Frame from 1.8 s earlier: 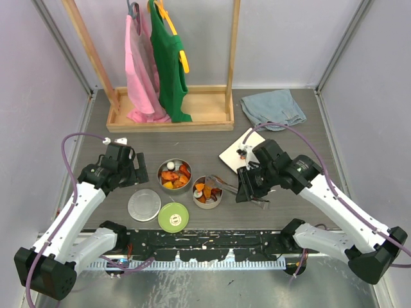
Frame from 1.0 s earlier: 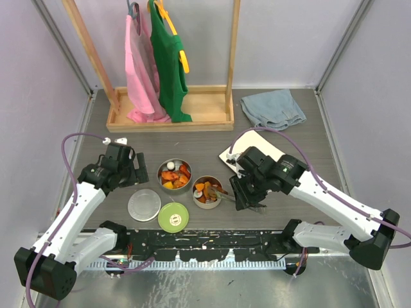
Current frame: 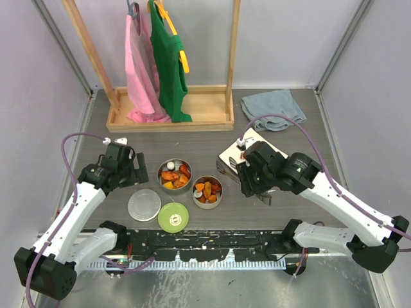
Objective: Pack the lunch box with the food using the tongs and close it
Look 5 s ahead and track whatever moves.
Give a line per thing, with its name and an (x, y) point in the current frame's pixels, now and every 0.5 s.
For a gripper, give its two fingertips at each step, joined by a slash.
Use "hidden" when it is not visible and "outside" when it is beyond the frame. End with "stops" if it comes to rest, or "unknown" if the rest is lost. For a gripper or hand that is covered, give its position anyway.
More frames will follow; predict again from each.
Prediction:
metal tongs: (246, 182) (260, 175) (261, 171) (260, 170) (260, 170) (257, 170) (252, 169) (247, 174) (242, 185) (239, 192) (238, 195)
striped meat piece: hidden hidden (253, 159) (252, 159) (252, 159) (245, 157) (236, 155) (227, 160) (219, 173) (215, 181) (215, 186)
robot's right gripper: (243, 190)/(254, 186) (257, 183)/(269, 181) (260, 179)/(272, 179) (257, 177)/(268, 177) (258, 177)/(266, 176) (259, 175)/(267, 175) (252, 173)/(260, 173) (244, 178)/(251, 178) (236, 191)/(243, 188) (239, 201)/(245, 197) (238, 205)/(245, 201)

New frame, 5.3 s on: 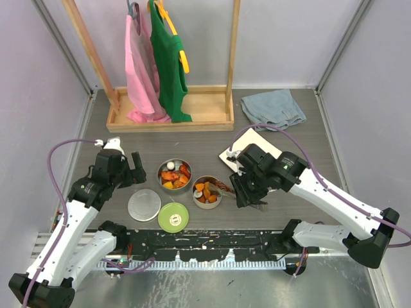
metal tongs: (238, 196) (238, 196) (247, 177) (259, 173) (261, 174) (256, 170) (255, 168) (254, 167) (254, 165) (245, 167) (235, 181)
striped meat piece: hidden hidden (245, 155) (245, 155) (245, 155) (245, 155) (245, 155) (245, 155) (245, 152) (229, 151) (214, 168)
robot's right gripper: (238, 205)/(246, 201) (239, 204)/(247, 200) (244, 185)/(255, 180) (255, 180)/(269, 178) (256, 181)/(269, 180) (252, 177)/(263, 176) (251, 175)/(261, 174) (251, 174)/(260, 173) (252, 172)/(260, 171) (242, 174)/(249, 173) (224, 195)/(230, 192)

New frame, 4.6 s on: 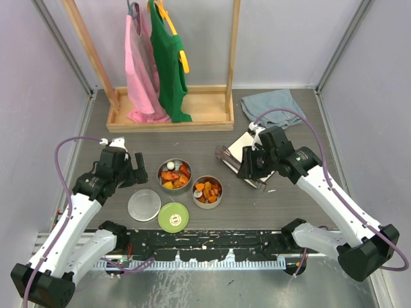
metal tongs: (241, 168) (233, 184) (225, 200) (226, 202) (227, 202) (230, 195) (240, 177) (261, 166) (284, 166) (300, 174) (300, 178)
striped meat piece: (222, 153) (212, 172) (201, 192) (202, 195) (203, 198) stops
robot's right gripper: (238, 176)/(245, 175) (224, 199)/(230, 196) (227, 207)/(233, 203) (228, 208)/(235, 204) (228, 209)/(236, 204) (229, 208)/(236, 203) (238, 184)/(247, 180) (258, 167)/(268, 167) (276, 172)/(286, 176) (292, 179)/(300, 186) (288, 180)/(299, 190)

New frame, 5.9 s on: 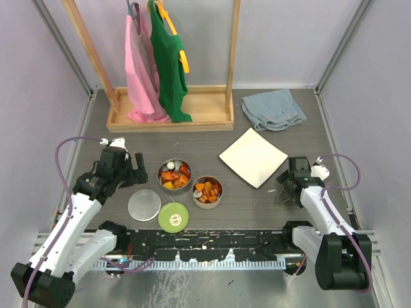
robot's right gripper: (284, 183)/(298, 200) (274, 172)/(287, 189) (252, 172)/(260, 181) (205, 201)/(219, 200) (189, 209)/(205, 207) (181, 212)/(196, 212) (178, 215)/(190, 216) (183, 218)/(190, 219) (186, 218)/(193, 219) (184, 217)/(190, 217) (185, 216)/(190, 217)

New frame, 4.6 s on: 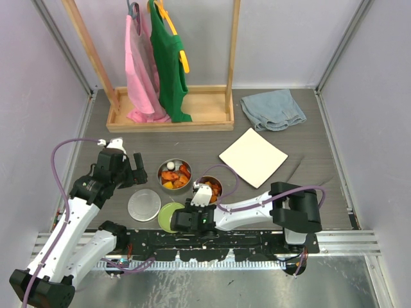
green round lid: (173, 218) (171, 217) (173, 218) (171, 218) (185, 201) (206, 186) (213, 187) (212, 189) stops
robot's left gripper: (122, 179)/(145, 174) (122, 179)/(146, 174) (122, 179)/(146, 174) (122, 178)/(145, 174) (127, 162)/(150, 157) (158, 171)/(177, 168) (174, 187)/(194, 185) (184, 192)/(202, 188) (186, 196)/(202, 192) (189, 195)/(205, 191) (189, 197)/(204, 193)
robot's right gripper: (184, 216)/(190, 217) (184, 216)/(188, 216) (185, 215)/(186, 215) (186, 213)/(186, 213) (199, 198)/(199, 198) (225, 181)/(225, 181) (230, 186)/(231, 186) (227, 184)/(227, 184) (224, 187)/(224, 187) stops

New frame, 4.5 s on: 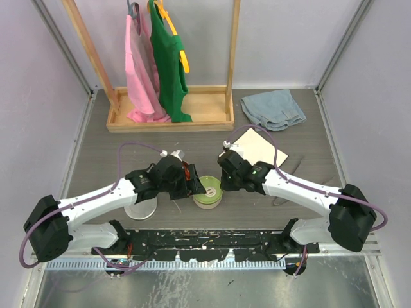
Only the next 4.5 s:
green round lid: (208, 190) (209, 190) (209, 189) (210, 189) (212, 189) (216, 191) (220, 193) (221, 195) stops
round lunch box container: (207, 193) (209, 192) (209, 192) (210, 192) (212, 192) (216, 194) (220, 195) (221, 198) stops
robot's left gripper: (189, 195)/(205, 191) (189, 197)/(204, 193) (192, 198)/(202, 195) (196, 197)/(201, 195) (198, 195)/(205, 194) (200, 196)/(206, 195) (205, 199)/(211, 198) (206, 201)/(212, 201) (207, 201)/(212, 201) (203, 198)/(214, 198)
robot's right gripper: (223, 185)/(223, 185) (224, 185)/(224, 185) (222, 185)/(228, 185) (220, 187)/(229, 187) (219, 184)/(229, 186) (223, 185)/(230, 187) (227, 191)/(235, 194) (228, 199)/(237, 202) (232, 199)/(240, 202) (235, 195)/(243, 197)

